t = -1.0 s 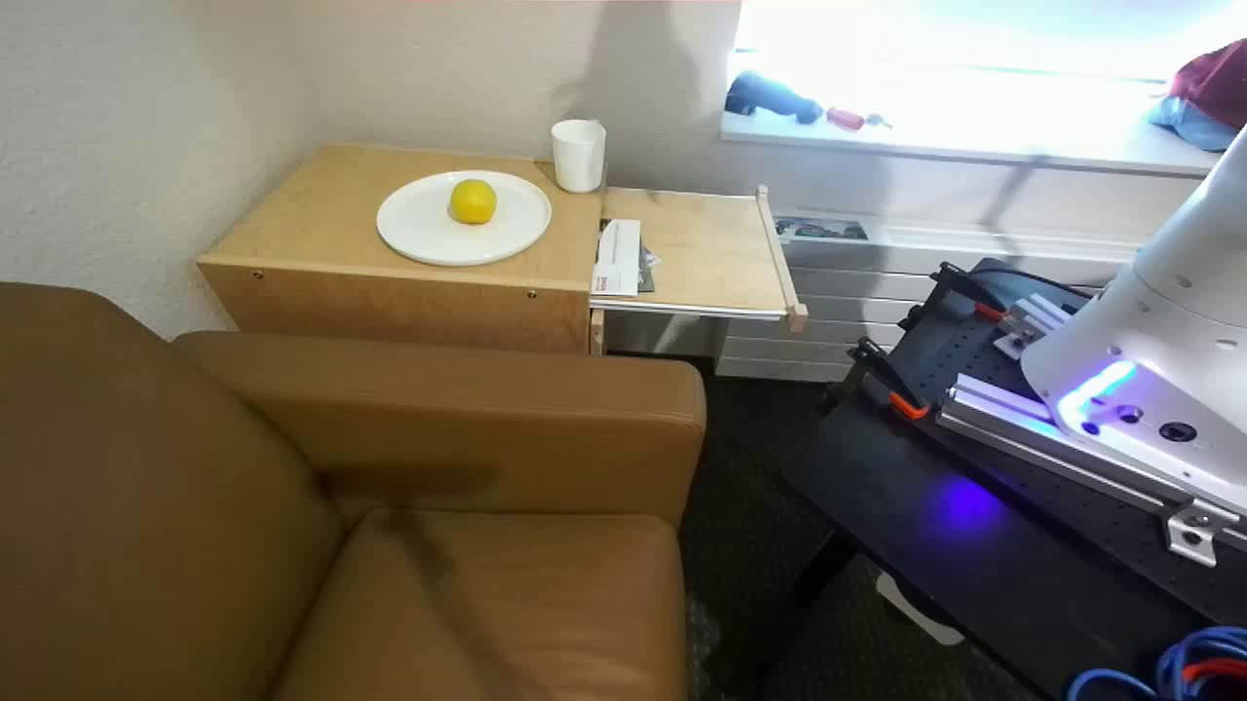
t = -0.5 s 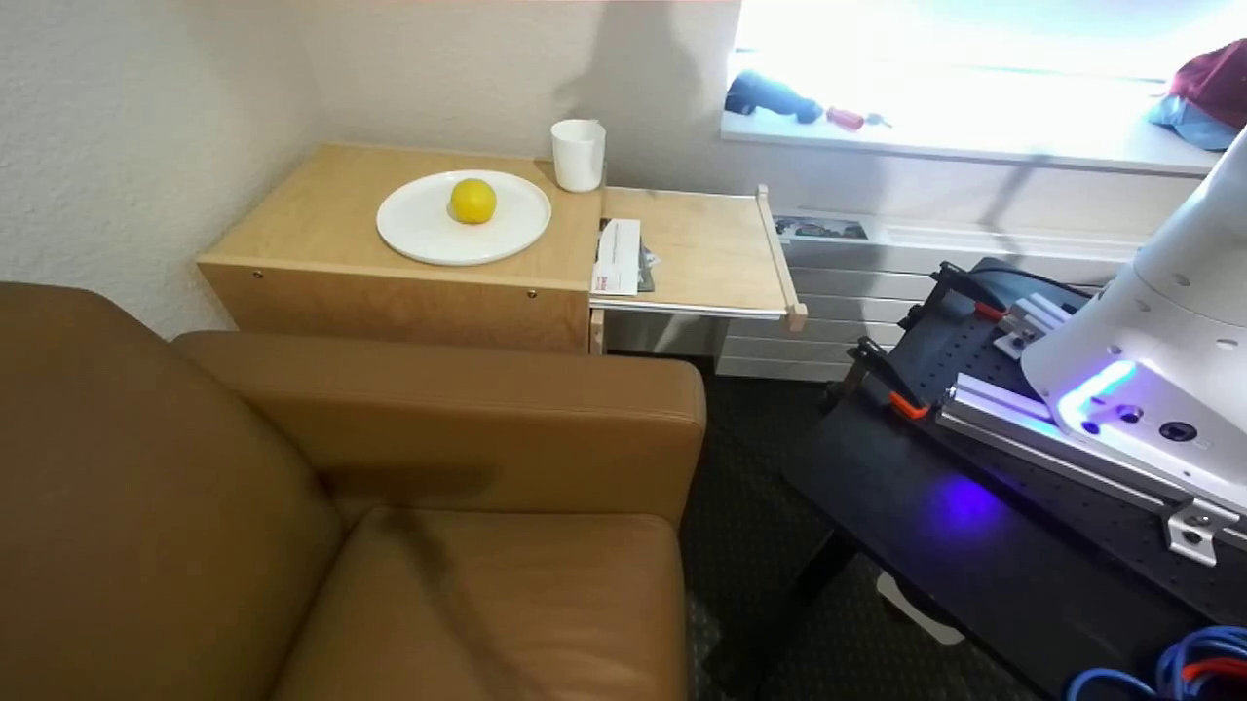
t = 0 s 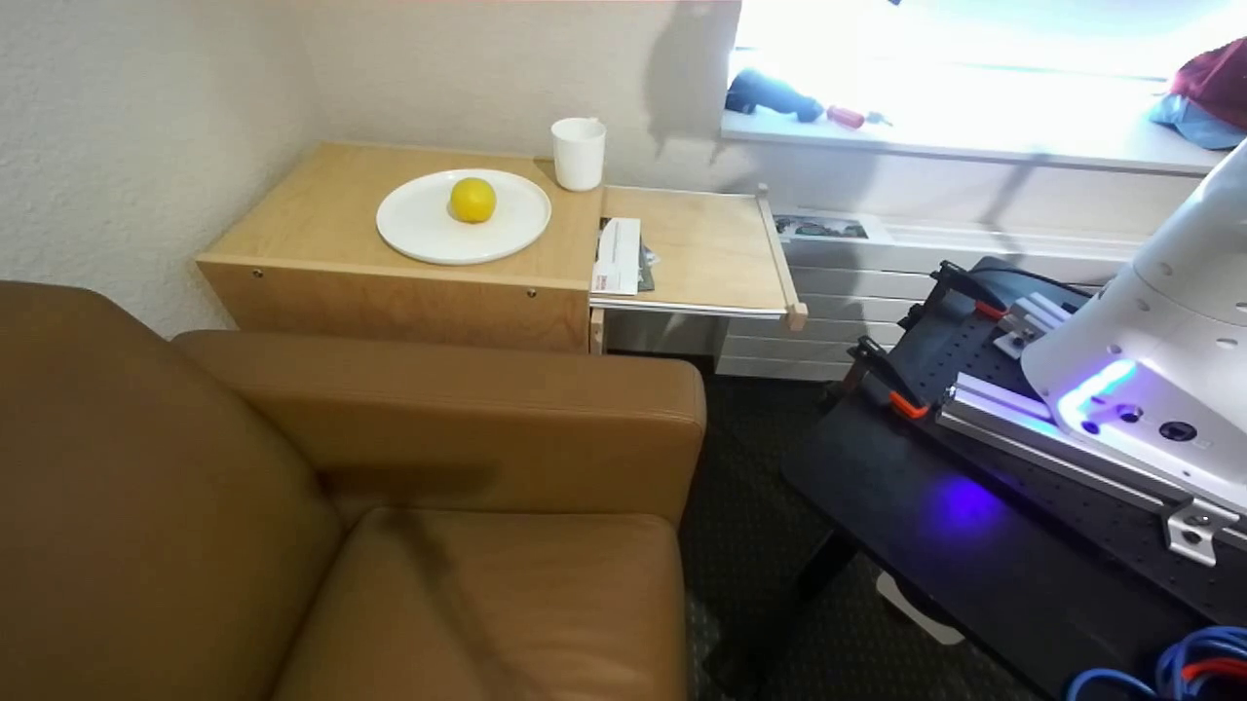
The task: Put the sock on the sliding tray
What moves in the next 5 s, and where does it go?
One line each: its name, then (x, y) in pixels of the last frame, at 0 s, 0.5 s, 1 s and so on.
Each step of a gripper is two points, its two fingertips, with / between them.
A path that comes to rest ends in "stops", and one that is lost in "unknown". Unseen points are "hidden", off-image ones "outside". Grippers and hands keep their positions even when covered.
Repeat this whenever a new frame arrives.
dark sock: (772, 95) (772, 95) (772, 95) (772, 95) (772, 95) (772, 95) (772, 95) (772, 95) (772, 97) (775, 91) (781, 69)
gripper: (886, 2)/outside (905, 7)/outside (914, 9)/outside (909, 7)/outside (840, 71)/(804, 51) (810, 64)/(794, 42) (800, 73)/(790, 51) (779, 88)/(778, 67) (779, 112)/(778, 101) (785, 105)/(785, 101) (801, 58)/(801, 57)

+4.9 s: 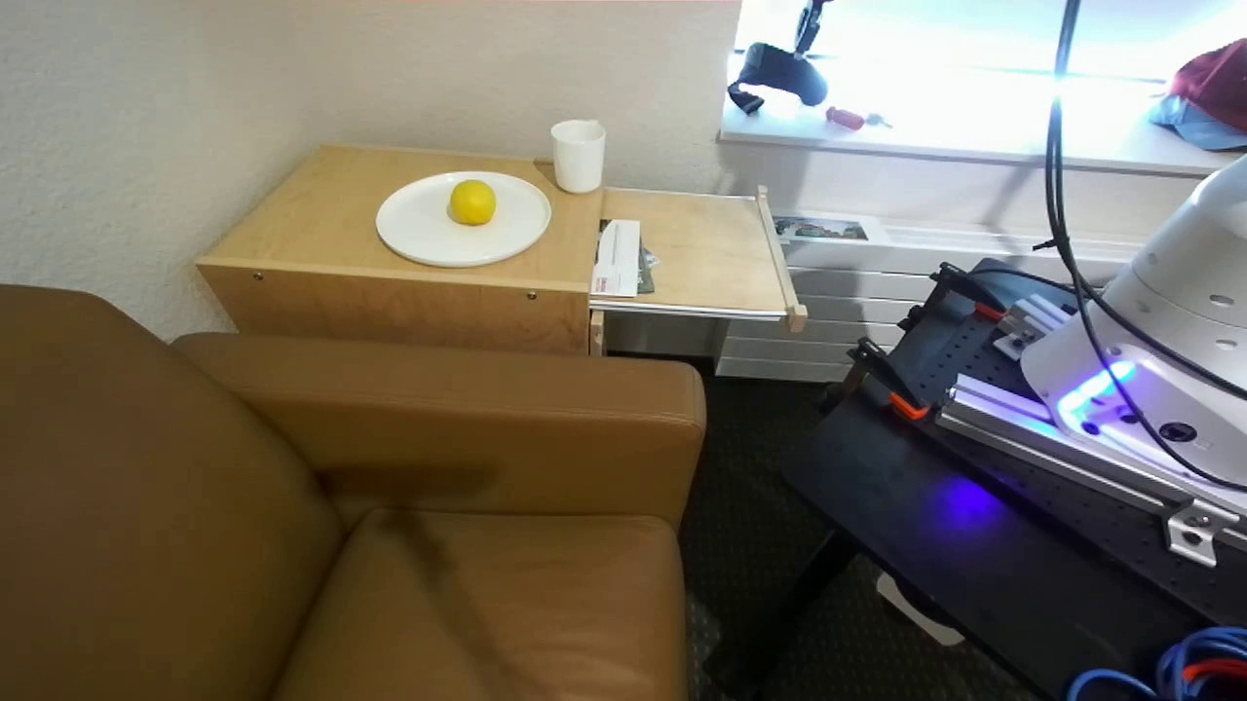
dark sock: (777, 74) (791, 56) (805, 39) (815, 31) (803, 64) (777, 120) (761, 143) (731, 172) (716, 206) (719, 239) (719, 241)
gripper: (792, 72)/(791, 71) (841, 22)/(839, 22) (869, 4)/(866, 5) (848, 4)/(845, 5) (821, 48)/(818, 49) (810, 82)/(806, 83) (777, 118)/(773, 120) (769, 132)/(766, 133) (738, 185)/(735, 186) (740, 216)/(737, 217) (744, 201)/(715, 211)

